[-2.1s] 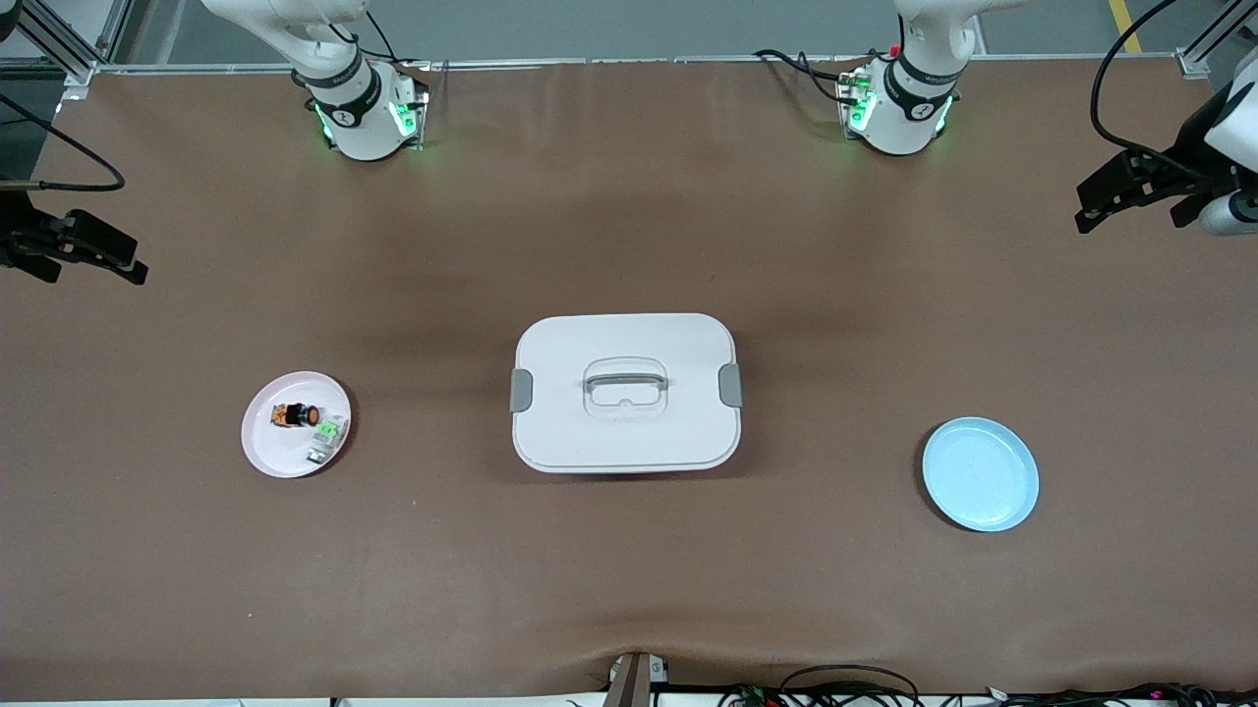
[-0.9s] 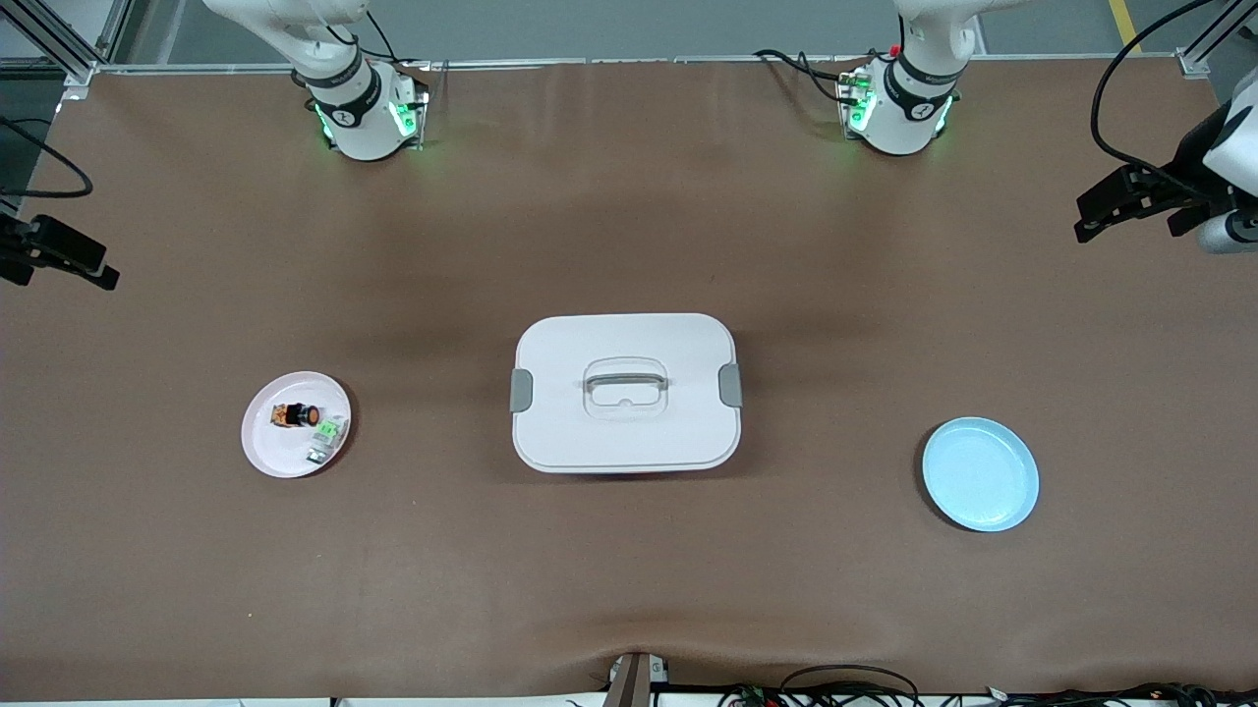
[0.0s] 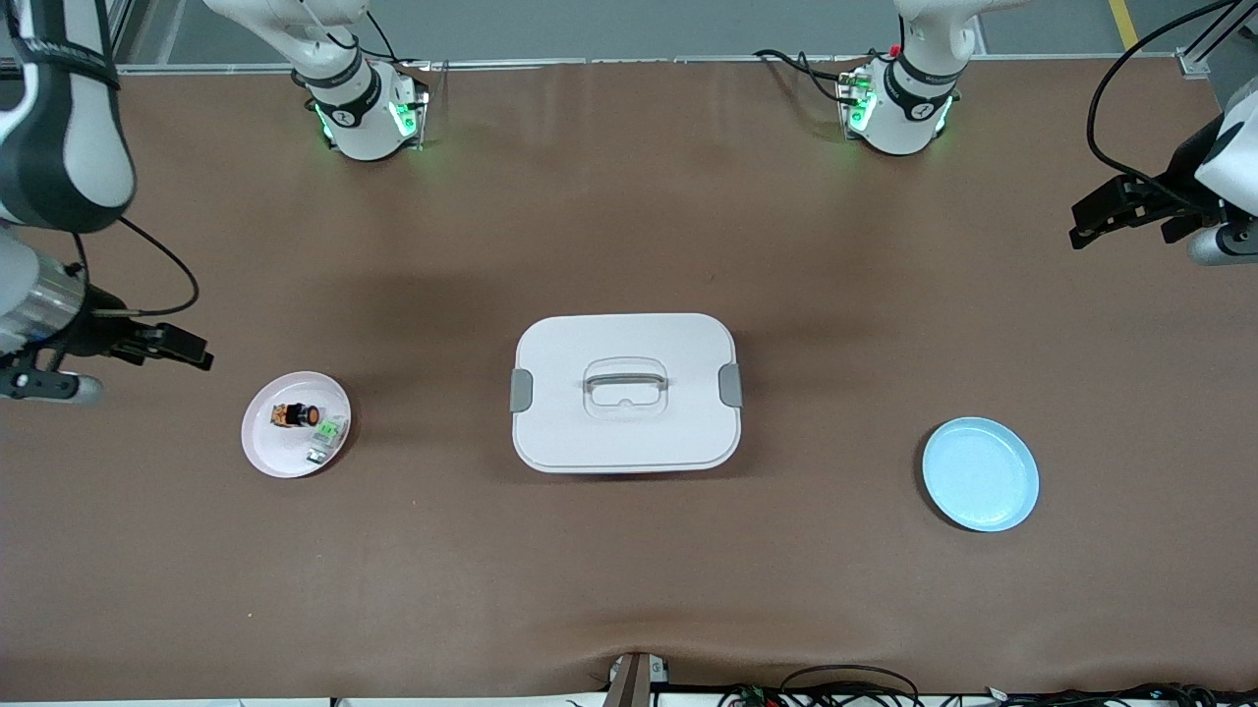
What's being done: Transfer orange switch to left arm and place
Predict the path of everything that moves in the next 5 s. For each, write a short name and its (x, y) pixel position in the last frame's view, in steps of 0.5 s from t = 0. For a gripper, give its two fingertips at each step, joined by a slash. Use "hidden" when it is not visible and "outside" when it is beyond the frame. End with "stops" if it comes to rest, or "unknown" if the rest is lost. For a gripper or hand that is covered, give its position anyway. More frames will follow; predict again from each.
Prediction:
orange and black switch: (295, 414) (295, 414) (295, 414) (295, 414) (295, 414) (295, 414) (295, 414) (295, 414) (292, 407) (294, 381) (334, 345)
robot's left gripper: (1075, 242)/(1159, 237) (1071, 246)/(1154, 241) (1065, 251)/(1147, 247) (1059, 254)/(1141, 251) (1057, 255)/(1138, 252) (1057, 255)/(1138, 252) (1058, 256)/(1138, 252) (1061, 256)/(1142, 252) (1066, 256)/(1146, 252) (1060, 256)/(1141, 252) (1022, 258)/(1097, 259)
robot's right gripper: (144, 358)/(206, 363) (208, 389)/(263, 393) (234, 415)/(286, 418) (246, 424)/(296, 426) (260, 420)/(308, 422) (267, 418)/(314, 419) (269, 416)/(317, 418) (279, 417)/(314, 417) (287, 407)/(321, 407) (272, 373)/(305, 384) (335, 331)/(361, 362)

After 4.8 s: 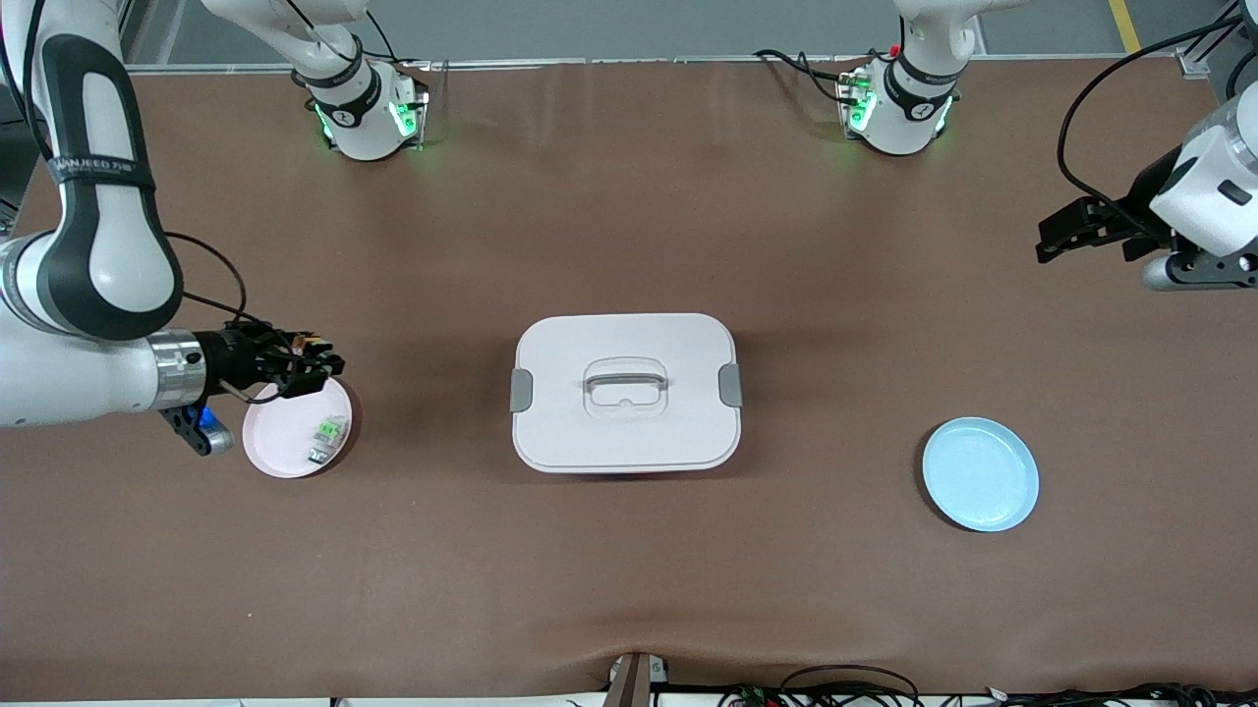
orange and black switch: (311, 352) (386, 332) (477, 316) (568, 302) (621, 293) (668, 284) (697, 278) (703, 277) (710, 275) (714, 276) (734, 303)
robot's left gripper: (1040, 256)/(1118, 255) (963, 256)/(1032, 266) (869, 261)/(929, 281) (780, 246)/(835, 270) (745, 255)/(796, 279) (715, 265)/(759, 285) (702, 267)/(741, 286) (693, 278)/(721, 290) (695, 276)/(715, 284) (701, 276)/(721, 285) (718, 285)/(738, 293)
robot's right gripper: (313, 338)/(342, 364) (388, 319)/(410, 359) (484, 300)/(499, 351) (579, 288)/(586, 344) (649, 276)/(651, 335) (696, 271)/(696, 330) (717, 256)/(717, 315) (727, 257)/(726, 315) (728, 258)/(727, 316) (732, 258)/(732, 315) (725, 253)/(723, 330)

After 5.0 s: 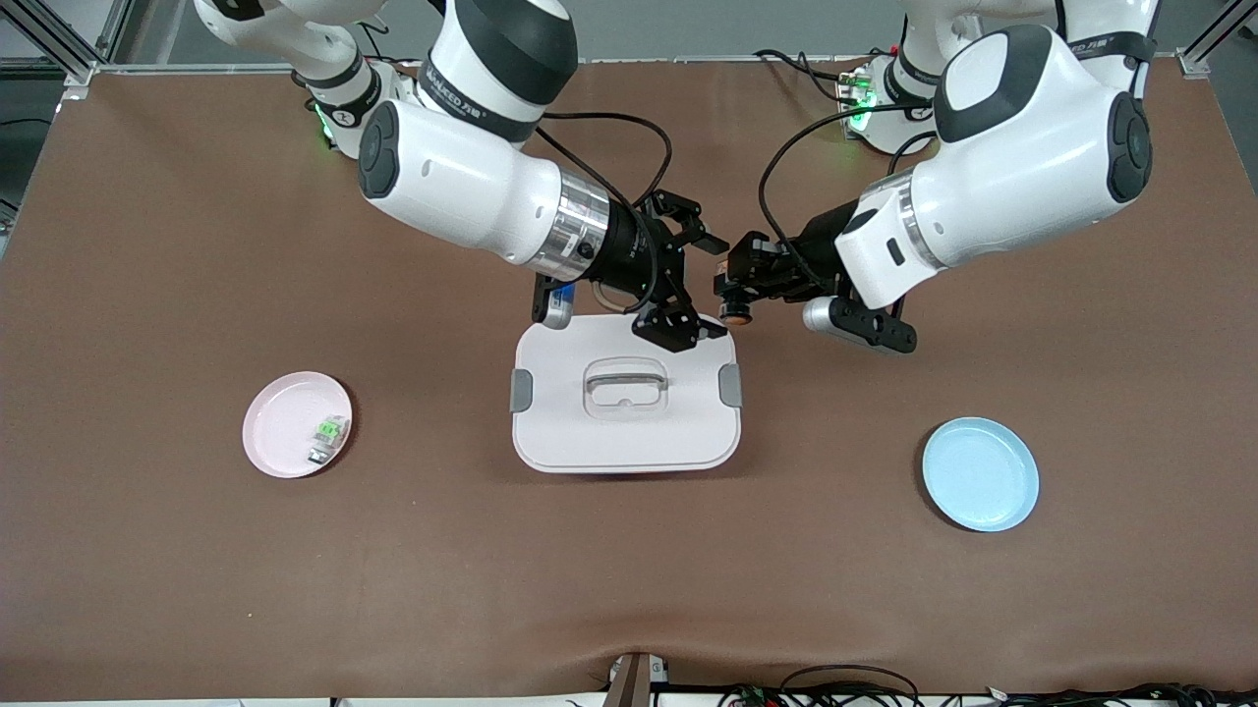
orange and black switch: (733, 302) (763, 318) (858, 356) (935, 382) (966, 402) (997, 413) (1004, 426) (1001, 438) (999, 450) (992, 462) (985, 465)
robot's left gripper: (717, 285)/(737, 293) (749, 305)/(771, 312) (840, 342)/(862, 349) (927, 370)/(950, 377) (960, 388)/(983, 398) (996, 401)/(1017, 414) (1004, 415)/(1021, 431) (1000, 425)/(1013, 443) (1001, 442)/(1009, 461) (993, 458)/(996, 477) (985, 461)/(988, 480)
robot's right gripper: (725, 253)/(723, 330) (714, 255)/(724, 328) (627, 260)/(679, 294) (485, 297)/(549, 285) (338, 326)/(412, 301) (261, 343)/(342, 315) (202, 352)/(291, 328) (121, 360)/(212, 345) (50, 355)/(139, 354) (31, 341)/(114, 352) (2, 320)/(84, 334)

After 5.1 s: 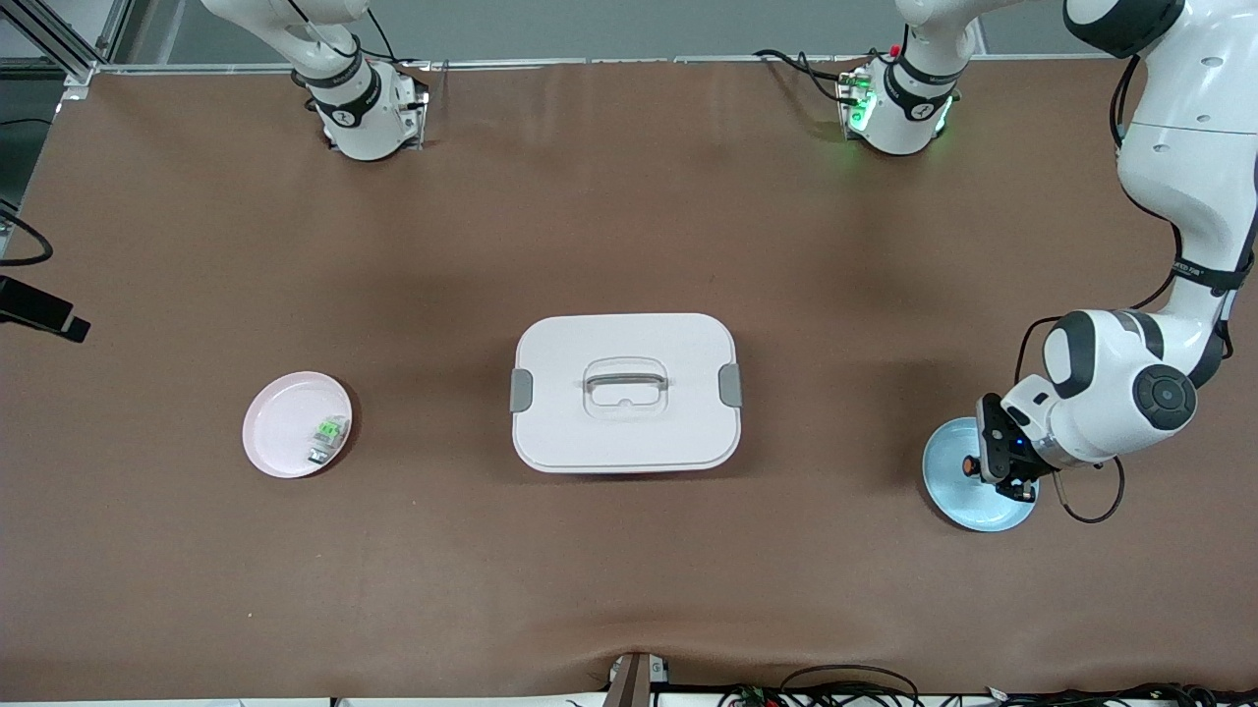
robot's left gripper: (985, 461)/(987, 480) (982, 464)/(984, 482) (983, 455)/(984, 494) (1001, 457)/(1009, 510) (1022, 436)/(1053, 493) (1001, 421)/(1053, 469) (985, 412)/(1050, 442) (986, 376)/(1059, 385) (1012, 331)/(1091, 328) (1079, 326)/(1164, 315) (1050, 268)/(1134, 260)
robot's right gripper: (2, 319)/(83, 333) (10, 302)/(91, 315) (35, 278)/(112, 290) (45, 269)/(120, 281) (52, 268)/(126, 280) (52, 269)/(126, 280) (50, 271)/(126, 280) (38, 271)/(116, 278) stops

